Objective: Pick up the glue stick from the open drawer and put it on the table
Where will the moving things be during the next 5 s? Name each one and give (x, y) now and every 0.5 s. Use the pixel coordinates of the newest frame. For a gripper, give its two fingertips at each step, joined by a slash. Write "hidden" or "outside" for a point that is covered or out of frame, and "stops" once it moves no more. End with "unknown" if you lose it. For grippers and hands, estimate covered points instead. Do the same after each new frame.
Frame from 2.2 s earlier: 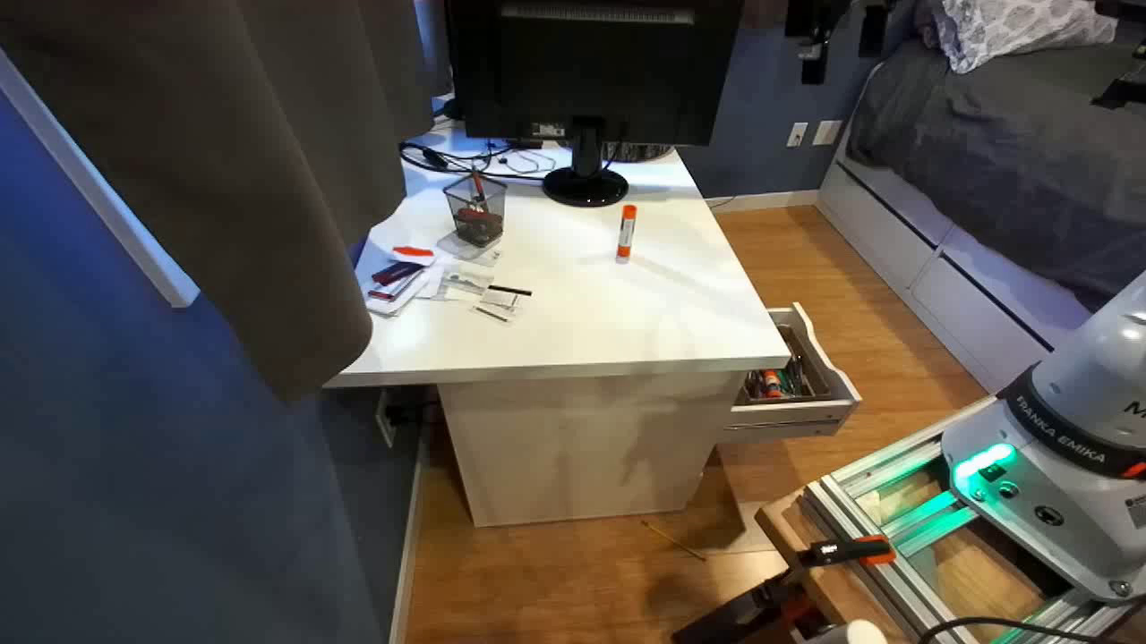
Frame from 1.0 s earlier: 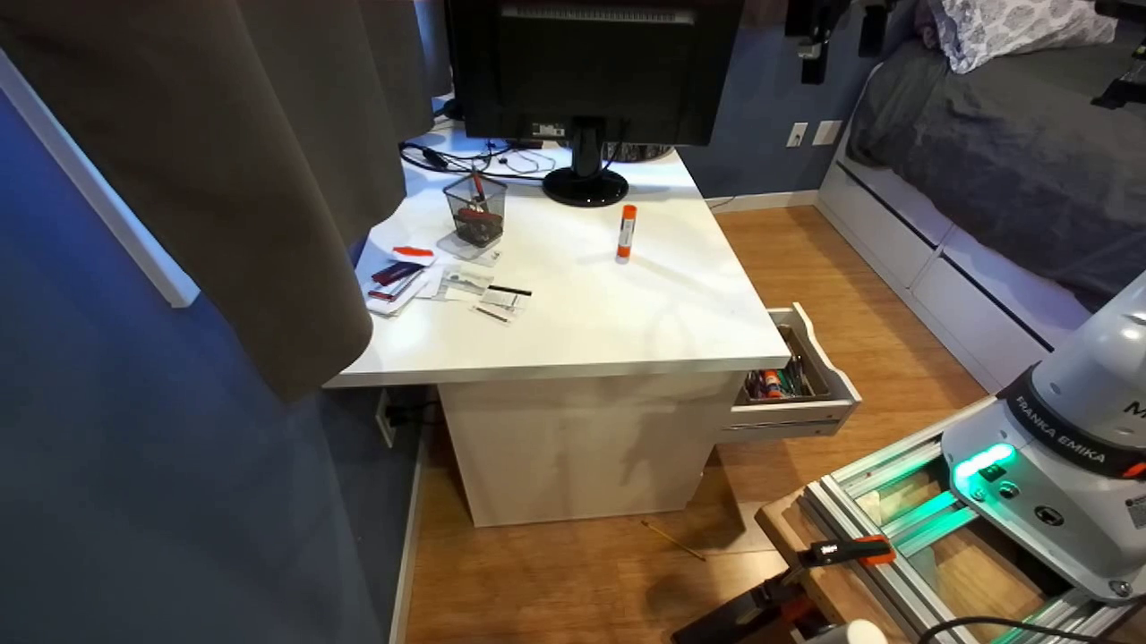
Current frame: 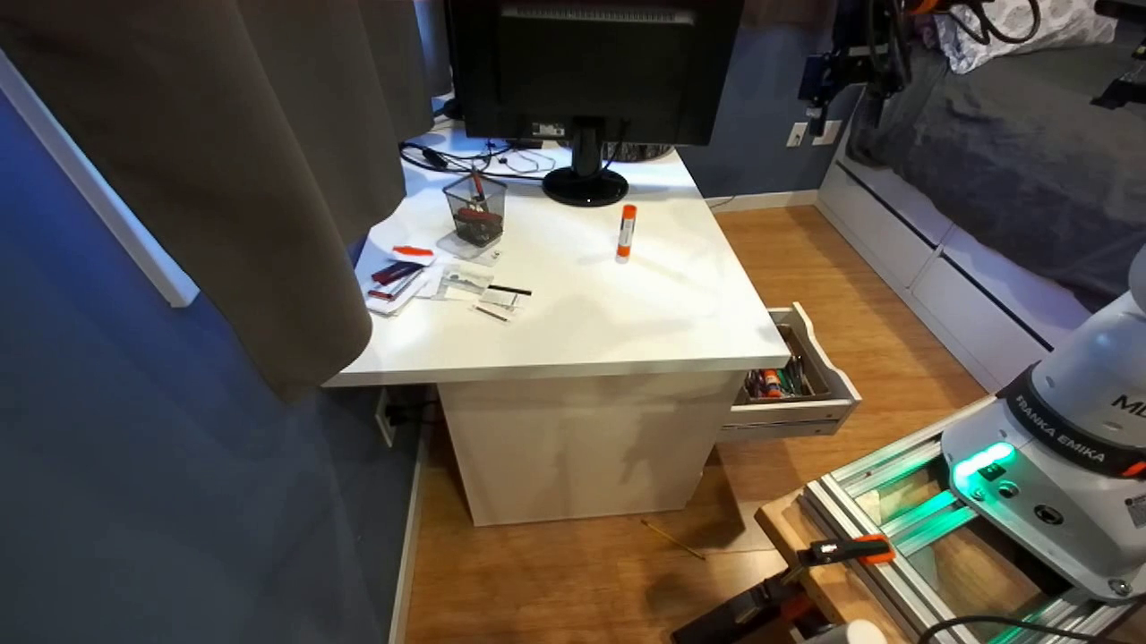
gripper: (871, 126)/(820, 134) (909, 199)/(857, 208) (921, 227)/(870, 239) (908, 243)/(858, 254) (887, 294)/(840, 300) (868, 331)/(822, 333) (865, 332)/(820, 335) (846, 354)/(802, 354) (825, 377)/(784, 374) (807, 380)/(770, 374) (799, 386)/(764, 378)

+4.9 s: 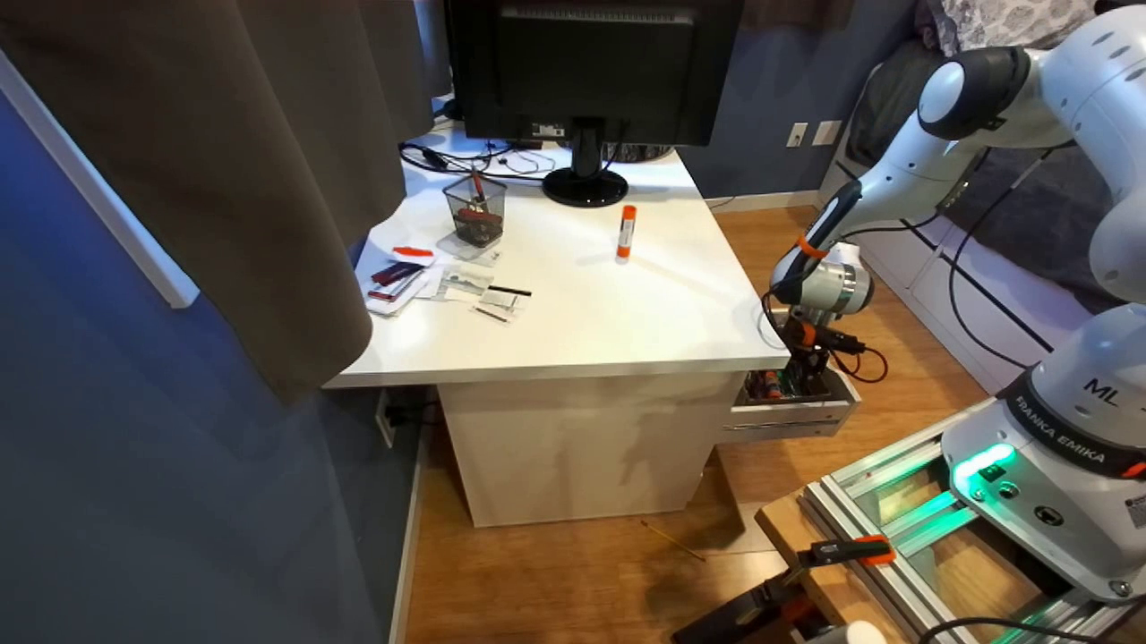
blue glue stick with orange ends: (772, 383) (774, 383) (775, 383) (792, 357) (808, 317) (800, 269) (792, 244) (771, 214) (733, 211) (714, 251) (699, 265)
gripper: (800, 385)/(765, 377) (786, 391)/(768, 386) (781, 390)/(769, 387) (799, 359)/(786, 356) (812, 314)/(800, 312) (803, 267)/(790, 265) (793, 240)/(781, 238) (777, 216)/(765, 215) (731, 205)/(719, 205) (716, 251)/(704, 252) (698, 265)/(687, 265)

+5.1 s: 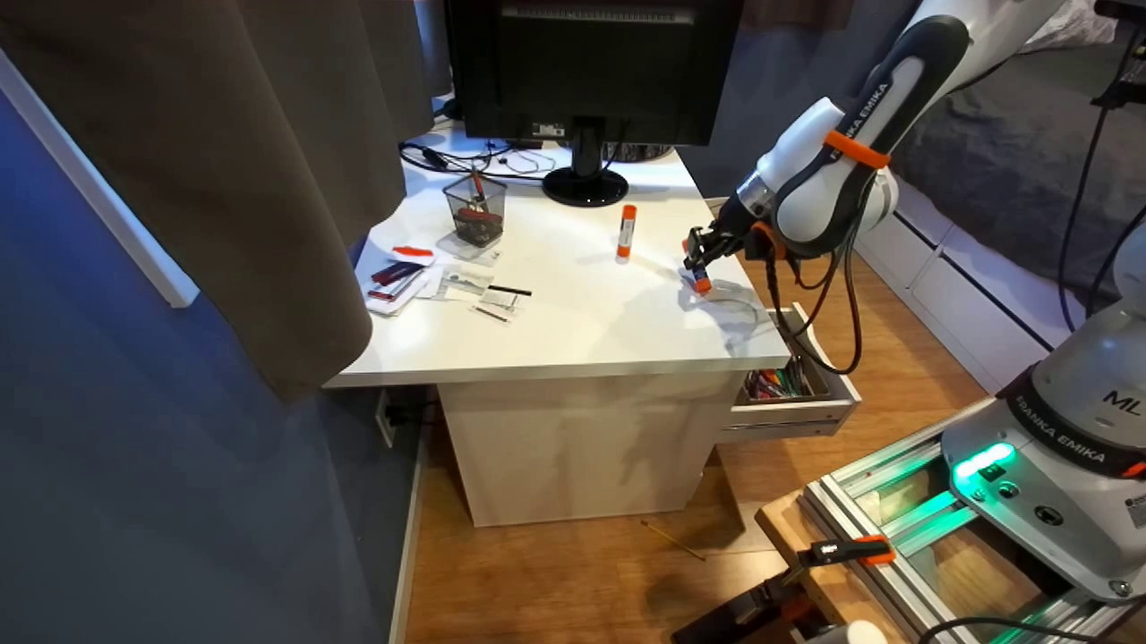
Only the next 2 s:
blue glue stick with orange ends: (697, 267) (695, 272) (676, 277) (667, 277) (661, 277)
gripper: (698, 265)/(687, 265) (699, 267)/(686, 267) (710, 270)/(679, 267) (710, 270)/(674, 265) (729, 256)/(694, 256)

